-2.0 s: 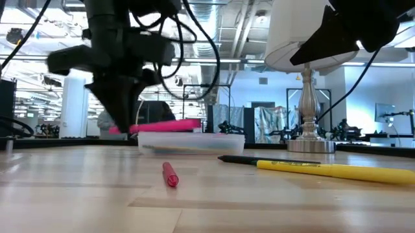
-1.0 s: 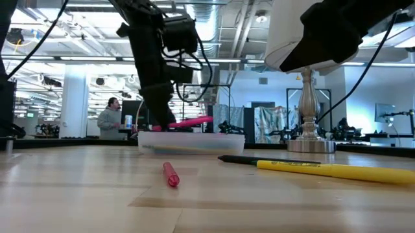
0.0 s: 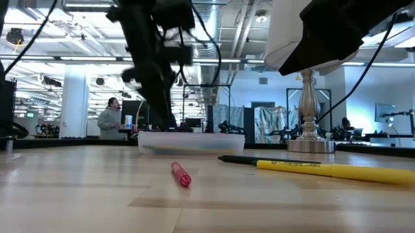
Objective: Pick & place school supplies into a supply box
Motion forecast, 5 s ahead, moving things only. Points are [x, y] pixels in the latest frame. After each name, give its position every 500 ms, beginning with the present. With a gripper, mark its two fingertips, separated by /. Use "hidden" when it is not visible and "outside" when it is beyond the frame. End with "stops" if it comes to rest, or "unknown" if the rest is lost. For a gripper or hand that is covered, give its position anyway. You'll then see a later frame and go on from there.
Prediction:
black pen: [269, 162] [269, 162] [269, 162] [269, 162] [269, 162] [269, 162] [269, 162] [271, 162] [275, 162] [283, 161] [297, 161]
robot's left gripper: [169, 118]/[167, 120] [152, 62]/[147, 60] [93, 59]/[79, 53] [74, 62]/[58, 58] [77, 63]/[62, 60] [77, 63]/[61, 60] [75, 67]/[60, 64] [75, 69]/[59, 66] [74, 71]/[59, 68] [71, 71]/[54, 68] [68, 71]/[50, 68]
robot's right gripper: [281, 72]/[285, 69] [282, 88]/[286, 86] [252, 84]/[255, 86] [256, 105]/[260, 107] [256, 141]/[259, 141] [242, 139]/[246, 138] [238, 138]/[242, 138] [230, 162]/[236, 163] [244, 169]/[248, 167] [265, 168]/[268, 167] [287, 171]/[289, 170]

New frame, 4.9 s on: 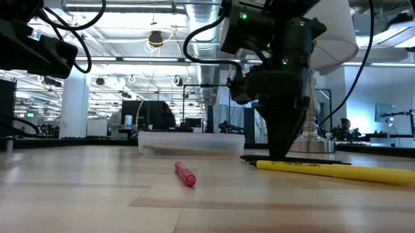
black pen: [295, 161] [305, 161] [304, 161] [302, 161] [259, 127] [211, 93] [196, 96] [198, 108] [201, 118] hidden hidden
robot's left gripper: [68, 71]/[51, 68] [67, 71]/[49, 67] [67, 72]/[49, 67] [67, 73]/[49, 69] [67, 74]/[49, 70] [67, 74]/[49, 70] [66, 77]/[49, 74] [66, 77]/[48, 74] [67, 78]/[50, 75] [67, 79]/[50, 76] [65, 89]/[48, 86]
robot's right gripper: [283, 170]/[286, 169] [296, 171]/[297, 170] [298, 171]/[298, 170] [293, 169]/[292, 168] [252, 133]/[252, 133] [201, 89]/[201, 89] [190, 93]/[191, 93] [193, 111]/[194, 111] [192, 114]/[194, 114] [189, 115]/[193, 113] [204, 118]/[206, 115]

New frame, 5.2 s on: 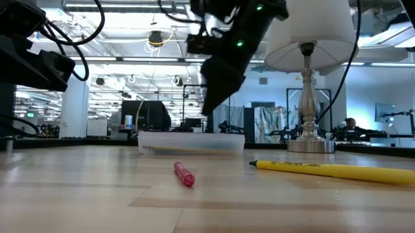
robot's left gripper: [65, 88]/[49, 85] [68, 88]/[52, 85] [82, 58]/[64, 57] [101, 58]/[79, 58] [135, 122]/[100, 133] [172, 133]/[145, 141] [189, 123]/[166, 128] [194, 128]/[168, 135] [199, 169]/[175, 178] [186, 186]/[165, 191] [177, 195]/[165, 199]
robot's right gripper: [204, 114]/[206, 112] [228, 50]/[228, 53] [282, 3]/[275, 12] [286, 14]/[278, 24] [284, 22]/[276, 31] [284, 22]/[276, 31] [284, 22]/[276, 32] [284, 25]/[277, 34] stops

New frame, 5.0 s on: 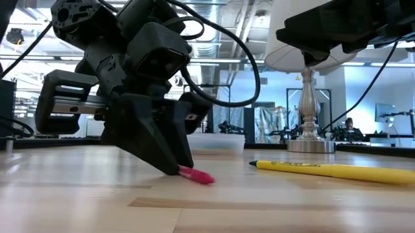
red crayon: [191, 173] [195, 172] [177, 169] [130, 163] [116, 161] [104, 161] [89, 160] [91, 157] [112, 145] [152, 123] [169, 123]
robot's left gripper: [177, 195]/[165, 199] [167, 203]/[163, 204] [163, 203]/[160, 204] [108, 177]/[105, 178] [85, 180]/[82, 180] [82, 172]/[78, 172] [64, 171]/[60, 172] [69, 170]/[65, 170] [104, 147]/[102, 148] [151, 122]/[150, 123] [165, 124]/[164, 125]
robot's right gripper: [284, 27]/[277, 35] [284, 28]/[277, 36] [284, 28]/[277, 37] [285, 32]/[277, 40] [285, 33]/[277, 41] [285, 33]/[277, 41] [285, 33]/[277, 41] [285, 33]/[277, 41] [285, 33]/[277, 41] [285, 33]/[277, 42] [285, 36]/[278, 44]

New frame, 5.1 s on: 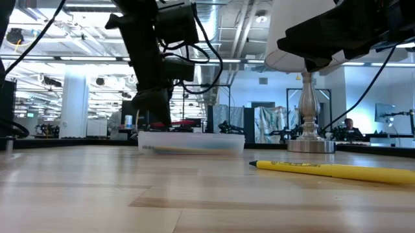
green crayon: [285, 165] [285, 165] [285, 165] [285, 165] [285, 165] [285, 165] [285, 165] [285, 165] [285, 165] [292, 162] [301, 158]
robot's left gripper: [167, 124]/[167, 125] [173, 124]/[172, 127] [170, 112]/[169, 115] [149, 60]/[144, 59] [102, 50]/[93, 47] [69, 63]/[55, 59] [44, 49]/[24, 44] [47, 49]/[28, 45] stops
robot's right gripper: [285, 36]/[278, 44] [286, 37]/[278, 45] [286, 39]/[278, 47] [288, 49]/[281, 58] [280, 53]/[275, 61] [255, 51]/[253, 60] [256, 86]/[257, 94] [304, 104]/[302, 108] [305, 121]/[304, 121] [302, 137]/[302, 137] [305, 176]/[304, 171]

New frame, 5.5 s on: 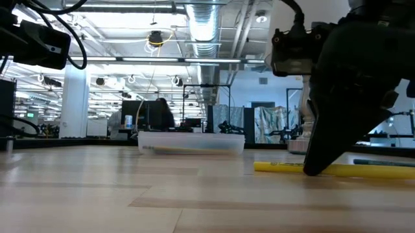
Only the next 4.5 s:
yellow marker: [337, 170] [303, 148] [268, 126] [234, 104] [214, 110] [198, 116] [195, 126] [189, 146] stops
dark green pen: [388, 164] [395, 162] [403, 161] [410, 159] hidden hidden hidden hidden hidden hidden
robot's left gripper: [46, 52]/[28, 48] [46, 54]/[28, 50] [46, 55]/[28, 51] [46, 55]/[28, 51] [46, 59]/[27, 56] [45, 62]/[27, 59] [45, 62]/[27, 59] [45, 62]/[27, 59] [44, 67]/[26, 63] [47, 66]/[29, 63]
robot's right gripper: [329, 191]/[328, 189] [323, 175]/[323, 174] [311, 163]/[310, 163] [222, 104]/[222, 104] [191, 99]/[191, 99] [189, 115]/[190, 114] [190, 115]/[191, 114] [190, 115]/[195, 113] [220, 104]/[223, 101] [293, 96]/[295, 90]

